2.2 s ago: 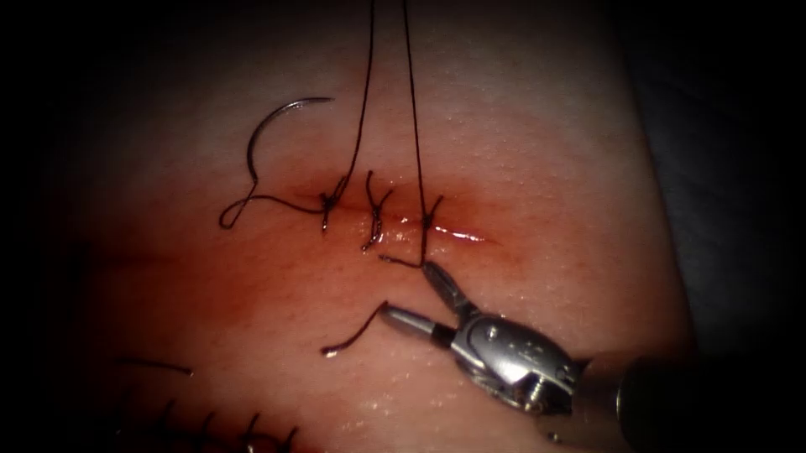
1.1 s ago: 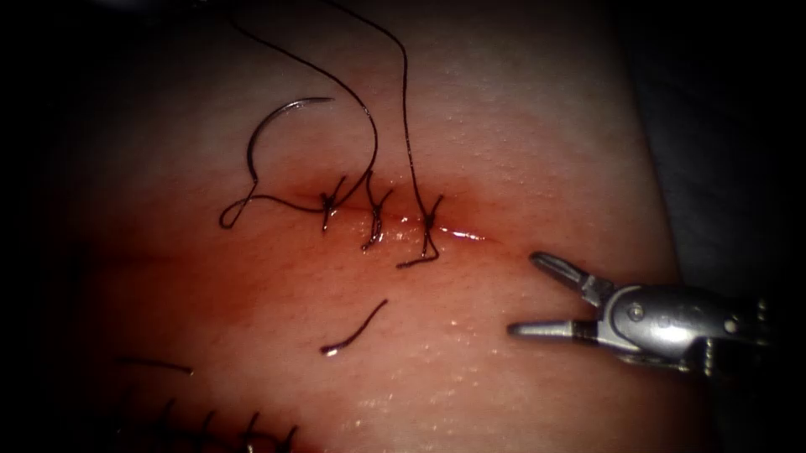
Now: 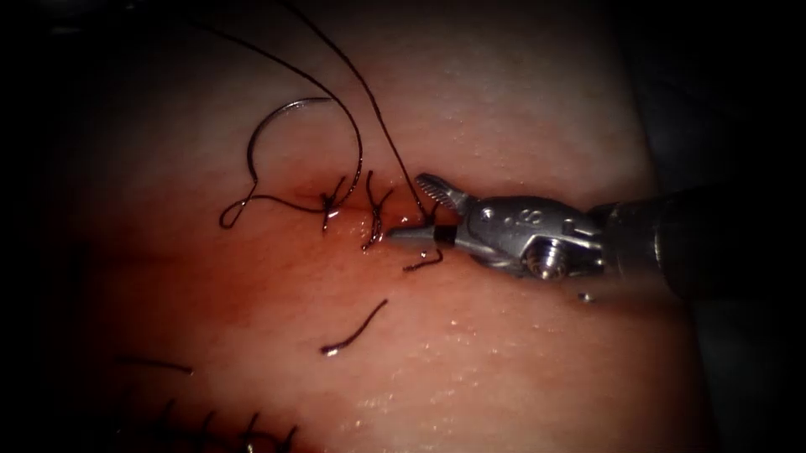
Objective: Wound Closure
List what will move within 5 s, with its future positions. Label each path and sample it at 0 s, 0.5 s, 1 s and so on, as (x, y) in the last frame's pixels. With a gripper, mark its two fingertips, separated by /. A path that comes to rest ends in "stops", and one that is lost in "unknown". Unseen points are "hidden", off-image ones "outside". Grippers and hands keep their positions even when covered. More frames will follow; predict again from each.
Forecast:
long black suture thread: (320, 116) (315, 116) (312, 116) (310, 116) (313, 112) (344, 107) (425, 106) (440, 104) stops
short black suture tail: (431, 258) (442, 262) (453, 268) (451, 267) (446, 262) stops
left gripper: outside outside outside outside outside outside outside outside outside (396, 35)/(405, 142) (372, 149)/(360, 244)
right gripper: (419, 177)/(387, 234) (412, 167)/(377, 221) (398, 150)/(361, 204) (379, 147)/(343, 200) (389, 149)/(375, 168) (491, 134)/(450, 189) (641, 136)/(601, 194) outside (648, 260)/(596, 325) (554, 230)/(501, 299) (555, 214)/(503, 282)

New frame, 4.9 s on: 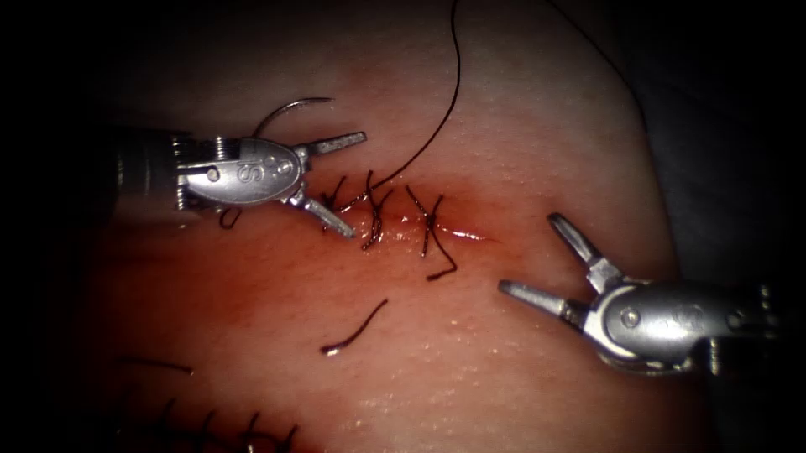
short black suture tail: (446, 262) (446, 262) (446, 262) (443, 260) (425, 250) (414, 246) (416, 251) (417, 260) (417, 268) (414, 281) (443, 310)
left gripper: (364, 136)/(351, 234) (404, 200)/(393, 285) (442, 232)/(434, 300) (449, 253)/(446, 274) (431, 246)/(430, 257) (417, 243)/(416, 254) (422, 251)/(421, 262) (426, 262)/(424, 273) (427, 271)/(424, 283) (423, 291)/(420, 303) (433, 341)/(431, 354)
right gripper: (553, 216)/(500, 286) (565, 202)/(516, 269) (568, 198)/(522, 265) (563, 200)/(516, 267) (511, 199)/(472, 268) (439, 194)/(408, 260) (402, 184)/(377, 251) (391, 183)/(367, 247) (385, 186)/(362, 247) (380, 201)/(372, 222) (477, 198)/(452, 268)

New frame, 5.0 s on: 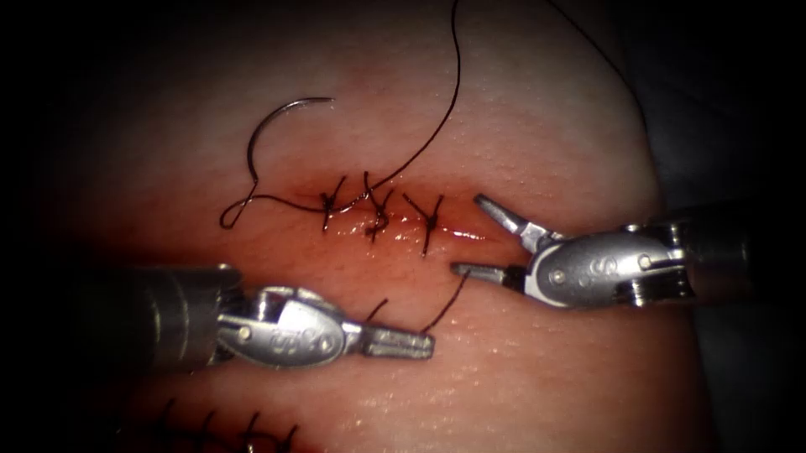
curved suture needle: (275, 125) (275, 125) (275, 125) (275, 125) (275, 125) (275, 125) (276, 121) (297, 86) (262, 157) (258, 111) (269, 112)
long black suture thread: (435, 107) (435, 107) (435, 107) (435, 107) (435, 107) (435, 107) (427, 112) (427, 108) (412, 132) (424, 93) (424, 89)
short black suture tail: (443, 310) (518, 365) (506, 347) (419, 341) stops
left gripper: (433, 341)/(431, 354) (536, 398)/(533, 409) (504, 369)/(487, 428) (408, 370)/(385, 450) (325, 269)/(311, 369) (319, 201)/(309, 245) (296, 175)/(293, 189) (312, 98)/(311, 106) (287, 247)/(286, 257) (306, 96)/(306, 108) (268, 79)/(269, 110)
right gripper: (477, 198)/(452, 268) (647, 194)/(622, 260) (621, 205)/(596, 271) (601, 198)/(572, 264) (577, 176)/(545, 245) (567, 186)/(536, 255) (561, 194)/(530, 263) (555, 194)/(526, 263) (555, 203)/(525, 272) stops

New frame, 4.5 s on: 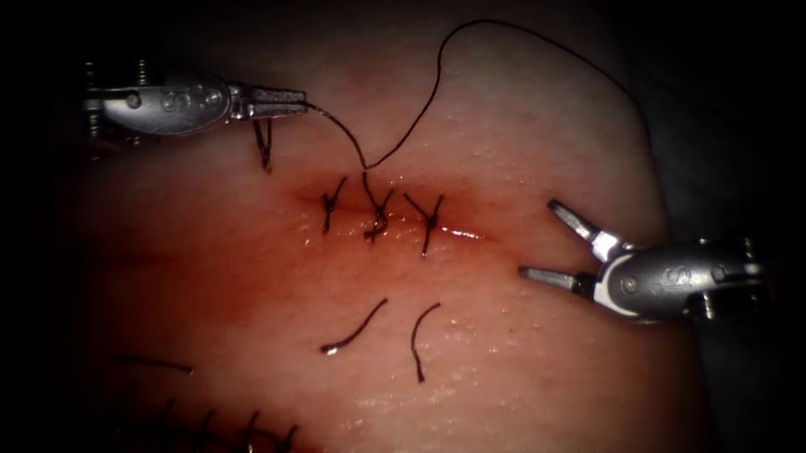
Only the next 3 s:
curved suture needle: (258, 111) (269, 112) (279, 113) (287, 113) stops
left gripper: (306, 96)/(306, 108) (268, 79)/(269, 110) (230, 63)/(232, 113) (202, 60)/(205, 126) (218, 106)/(217, 183) (234, 152)/(230, 240) (243, 180)/(237, 274)
right gripper: (550, 203)/(520, 272) (550, 200)/(520, 270) (549, 198)/(519, 268) (548, 195)/(519, 267) (543, 190)/(522, 265) (538, 185)/(525, 264) (535, 182)/(526, 263)

